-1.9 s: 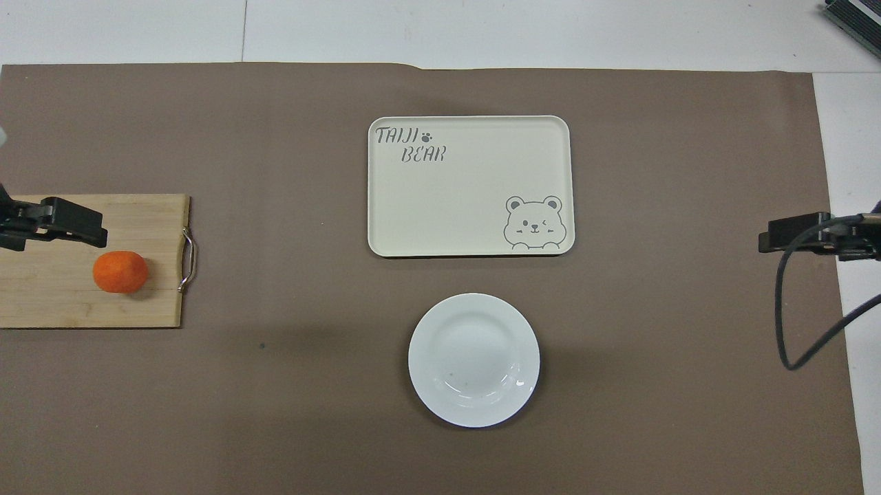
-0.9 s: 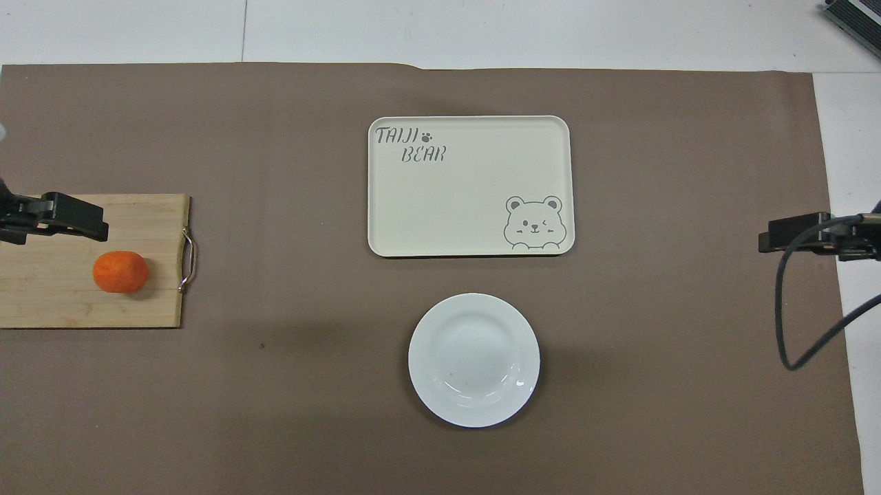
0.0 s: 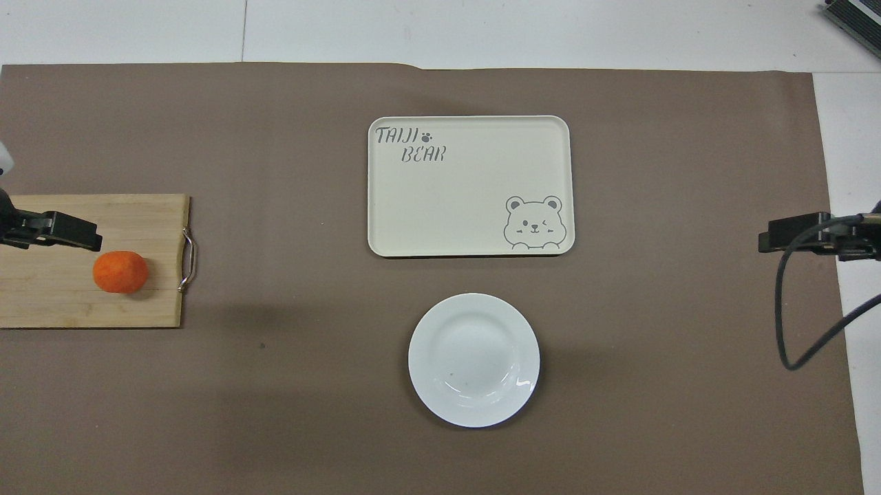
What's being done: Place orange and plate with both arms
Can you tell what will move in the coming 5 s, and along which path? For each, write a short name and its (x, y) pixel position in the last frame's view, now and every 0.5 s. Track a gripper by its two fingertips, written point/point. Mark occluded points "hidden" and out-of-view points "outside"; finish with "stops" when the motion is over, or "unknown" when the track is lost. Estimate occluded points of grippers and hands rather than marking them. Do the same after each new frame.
orange: (120, 272) (120, 272) (120, 272) (120, 272) (120, 272) (120, 272) (86, 242) (97, 218) (129, 214) (244, 228) (355, 261)
robot's left gripper: (92, 242)/(25, 241) (110, 256)/(50, 251) (116, 271)/(61, 266) (137, 276)/(87, 271) (144, 277)/(100, 271) (130, 275)/(92, 270) (102, 243)/(59, 237) (122, 221)/(72, 217) (187, 221)/(136, 218) (286, 230)/(236, 228) (380, 258)/(334, 260)

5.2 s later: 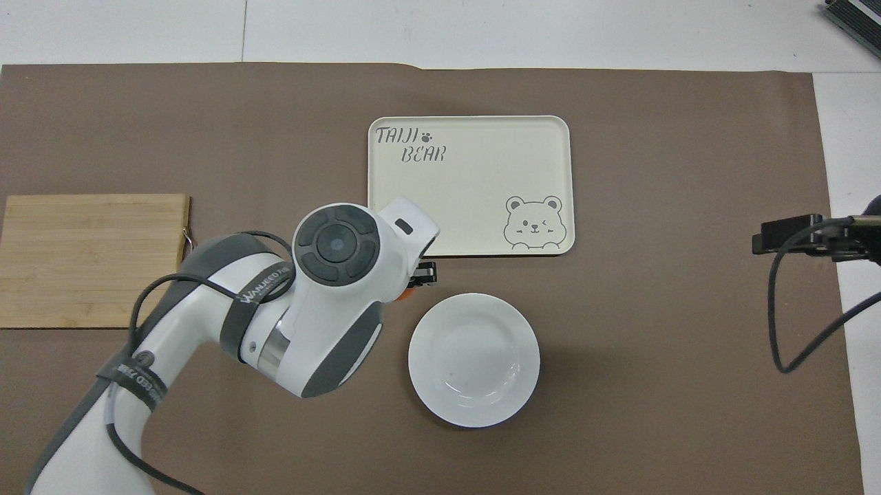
orange: (394, 279) hidden hidden (464, 334) (464, 334) (464, 334) (464, 334) (464, 334) (464, 334) (462, 334) (456, 333)
robot's left gripper: (414, 276)/(369, 279) (466, 306)/(424, 311) (487, 333)/(444, 339) (455, 291)/(402, 301) (362, 224)/(303, 232) (238, 200)/(176, 203) (131, 201)/(65, 206) (71, 216)/(2, 222) (107, 225)/(34, 231) (107, 233)/(32, 239) (97, 233)/(21, 240)
robot's right gripper: (837, 250)/(761, 243) (838, 245)/(762, 242) (835, 245)/(760, 244) (814, 253)/(743, 254) (730, 261)/(675, 264) (635, 288)/(598, 292) (575, 319)/(545, 324) (544, 342)/(518, 345) (530, 360)/(505, 363) (518, 361)/(509, 362) (515, 356)/(513, 356)

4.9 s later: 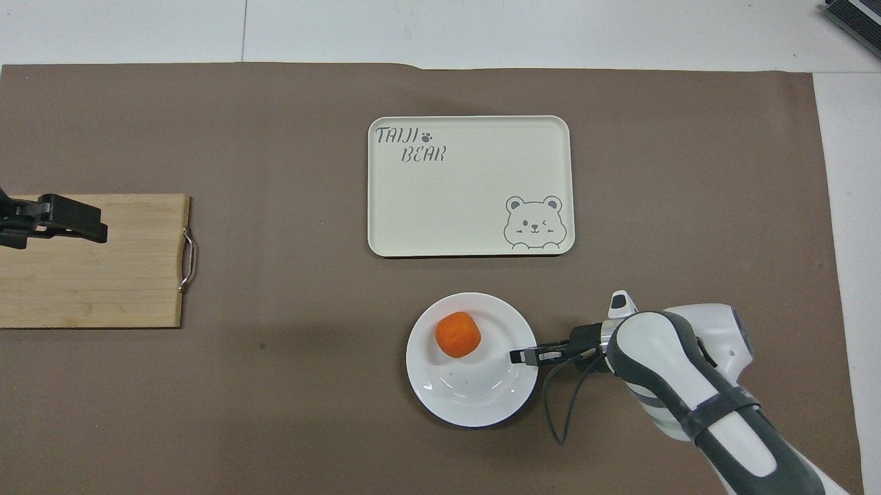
orange: (457, 334) (449, 326) (451, 293) (450, 213) (453, 154) (451, 143) (456, 148) (464, 153) stops
white round plate: (472, 359) (464, 351) (463, 319) (458, 242) (461, 184) (458, 172) (463, 177) stops
robot's right gripper: (515, 356)/(513, 356) (509, 349)/(507, 350) (508, 322)/(507, 322) (502, 252)/(500, 251) (506, 191)/(504, 190) (499, 185)/(498, 184) (506, 190)/(504, 189) (525, 196)/(505, 186) (572, 184)/(532, 179) (668, 173)/(614, 177) (781, 196)/(717, 195)

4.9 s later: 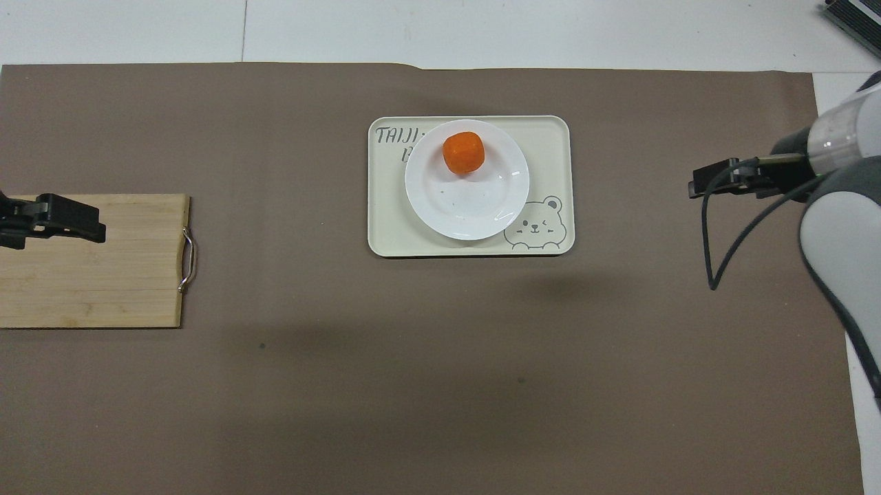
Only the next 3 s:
robot's right gripper: (763, 190)/(700, 190) (853, 234)/(784, 228) outside/(808, 254) outside/(803, 265) stops

